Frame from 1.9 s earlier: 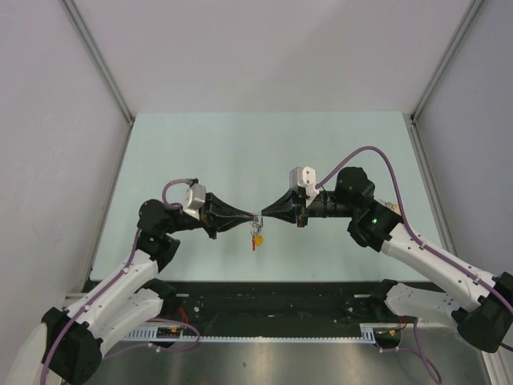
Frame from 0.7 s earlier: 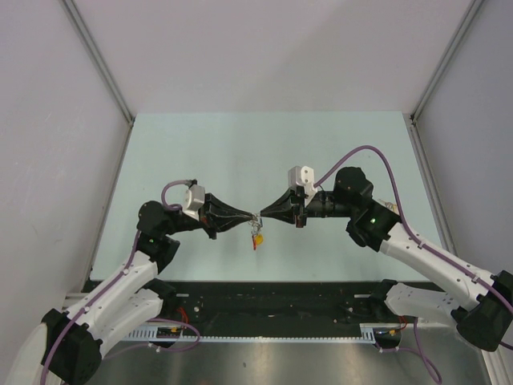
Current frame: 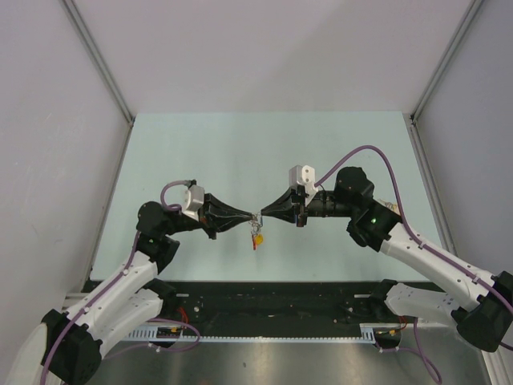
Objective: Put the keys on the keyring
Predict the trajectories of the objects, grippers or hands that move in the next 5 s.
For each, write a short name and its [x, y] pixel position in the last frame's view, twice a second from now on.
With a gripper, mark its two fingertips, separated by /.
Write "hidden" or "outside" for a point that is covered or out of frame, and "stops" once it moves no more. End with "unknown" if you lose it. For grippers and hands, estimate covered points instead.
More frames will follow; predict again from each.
robot's right gripper: [261, 211]/[261, 211] [261, 211]/[261, 211] [260, 212]/[260, 212] [259, 212]/[259, 212] [261, 212]/[261, 212] [261, 212]/[261, 212] [260, 212]/[260, 212] [260, 212]/[260, 212] [259, 213]/[259, 213] [258, 213]/[258, 213] [268, 202]/[268, 202]

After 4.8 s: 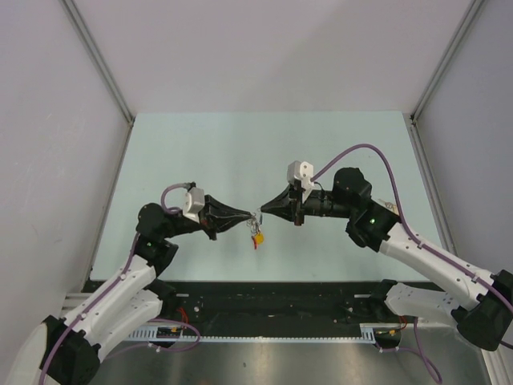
keyring with red and yellow tags: [256, 231] [232, 223] [220, 218] [218, 217] [217, 217] [216, 217] [214, 217] [214, 217] [214, 217] [218, 218] [220, 218]
robot's left gripper: [250, 215]/[250, 215] [227, 202]/[227, 202] [209, 204]/[209, 204] [207, 203]/[207, 203] [207, 203]/[207, 203] [206, 203]/[206, 203] [204, 202]/[204, 202] [204, 202]/[204, 202] [203, 201]/[203, 201] [210, 203]/[210, 203] [210, 203]/[210, 203]
robot's right gripper: [262, 207]/[262, 207] [271, 210]/[271, 210] [262, 217]/[262, 217] [255, 217]/[255, 217] [254, 220]/[258, 214] [252, 218]/[257, 210] [251, 222]/[254, 215] [252, 220]/[254, 216] [254, 219]/[254, 219] [254, 200]/[254, 200] [263, 216]/[263, 216]

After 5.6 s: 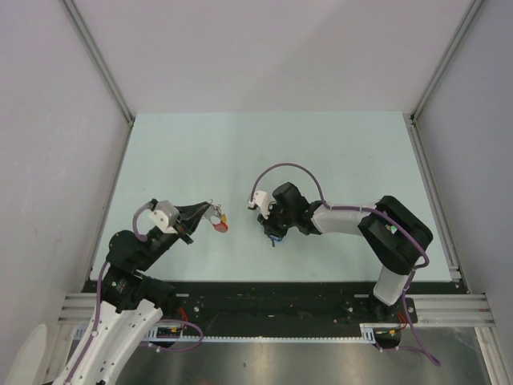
keyring with red and yellow tags: [217, 217] [216, 217] [216, 217] [215, 217] [215, 217] [227, 214] [245, 211] [255, 215] [256, 222] stops
key with blue tag: [274, 238] [275, 239] [275, 239] [275, 239] [275, 239] [272, 210] [273, 195] [271, 203] [265, 209] [263, 213] [262, 215]
robot's left gripper: [208, 202]/[208, 202] [208, 202]/[208, 202] [207, 202]/[207, 202] [206, 201]/[206, 201] [206, 201]/[206, 201] [216, 202]/[216, 202] [239, 193]/[239, 193] [249, 199]/[249, 199] [251, 206]/[251, 206] stops
robot's right gripper: [265, 232]/[266, 230] [266, 228]/[268, 224] [266, 230]/[269, 227] [269, 234]/[271, 232] [270, 233]/[270, 233] [266, 212]/[266, 212] [274, 185]/[274, 185] [272, 200]/[272, 200] [267, 204]/[267, 204] [265, 208]/[265, 208] [264, 209]/[264, 209]

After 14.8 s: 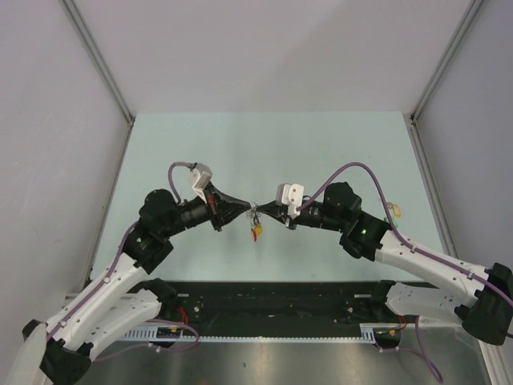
keyring with red and yellow tags: [255, 222] [252, 224] [249, 222] [252, 227] [252, 231] [254, 236] [255, 239] [254, 236] [251, 229] [253, 229] [255, 231]
key with blue tag: [257, 216] [257, 215] [255, 215] [254, 219] [258, 223] [258, 227] [259, 229] [258, 226] [256, 220] stops
robot's left gripper: [249, 204]/[249, 204] [249, 203]/[249, 203] [249, 201]/[249, 201] [247, 199]/[248, 201] [240, 188]/[248, 200] [249, 210]/[250, 224] [255, 219]/[255, 225] [253, 219]/[253, 219] [251, 209]/[251, 209] [254, 205]/[254, 205] [245, 192]/[252, 205]
robot's right gripper: [257, 208]/[257, 208] [258, 208]/[258, 208] [255, 209]/[255, 209] [254, 210]/[254, 210] [257, 216]/[257, 216] [258, 220]/[258, 220] [258, 223]/[258, 223] [259, 219]/[259, 219] [258, 213]/[258, 213] [257, 212]/[257, 212] [259, 216]/[259, 216]

